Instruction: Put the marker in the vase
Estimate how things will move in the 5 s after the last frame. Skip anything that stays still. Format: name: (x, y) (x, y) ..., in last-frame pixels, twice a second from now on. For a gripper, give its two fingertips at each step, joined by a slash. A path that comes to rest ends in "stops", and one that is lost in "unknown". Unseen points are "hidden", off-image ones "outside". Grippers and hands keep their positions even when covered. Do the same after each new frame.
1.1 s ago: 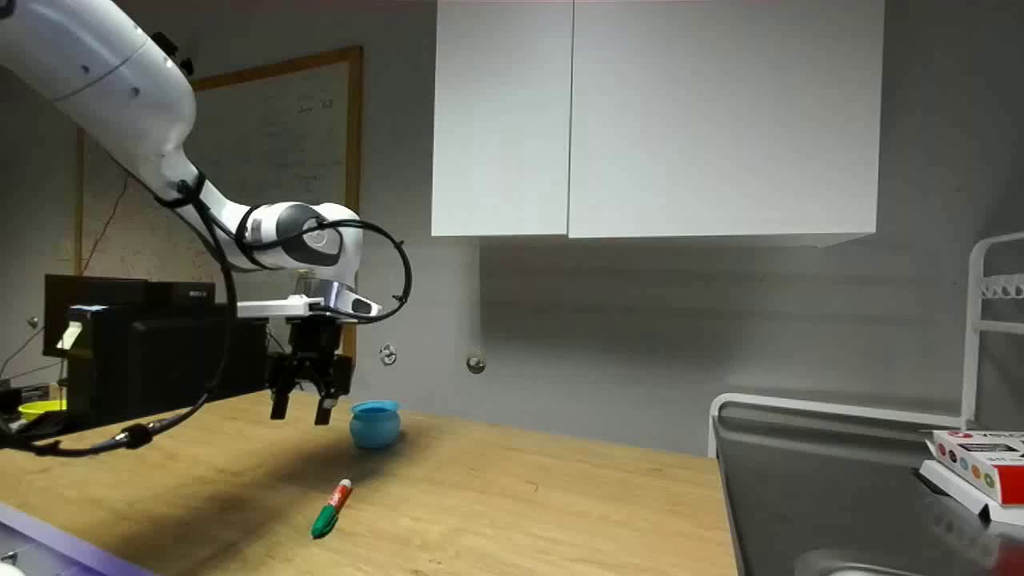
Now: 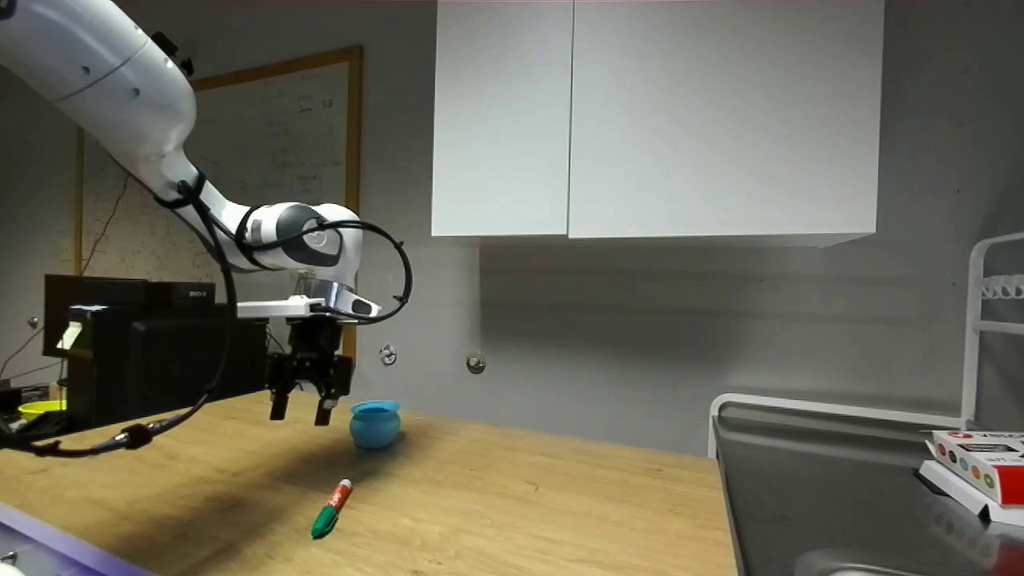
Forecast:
red and green marker: (331, 509) (331, 509) (331, 509) (331, 509) (334, 510) (338, 507) (349, 488) (351, 465) (349, 457) (349, 420) (358, 378)
gripper: (320, 425)/(279, 420) (344, 439)/(294, 436) (369, 474)/(313, 467) (372, 504)/(313, 496) (368, 518)/(316, 511) (354, 516)/(336, 514) (365, 495)/(358, 495) (371, 473)/(365, 473) (370, 467)/(365, 467) (371, 427)/(367, 426) (380, 380)/(376, 381)

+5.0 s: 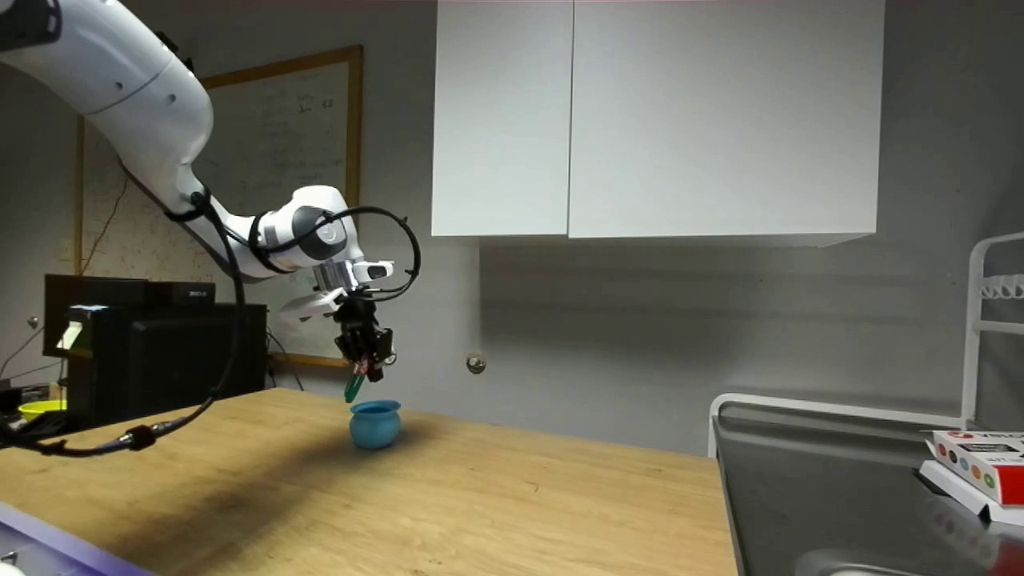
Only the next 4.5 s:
red and green marker: (358, 378) (369, 381) (379, 384) (389, 387) (393, 390) (398, 393) (396, 398) (394, 404) stops
gripper: (380, 380)/(376, 381) (393, 369)/(390, 369) (393, 378)/(389, 379) (407, 389)/(404, 389) (423, 388)/(419, 388) (421, 396)/(418, 396) (417, 402)/(414, 402) (414, 410)/(410, 410) (414, 410)/(397, 409) (412, 401)/(384, 400)

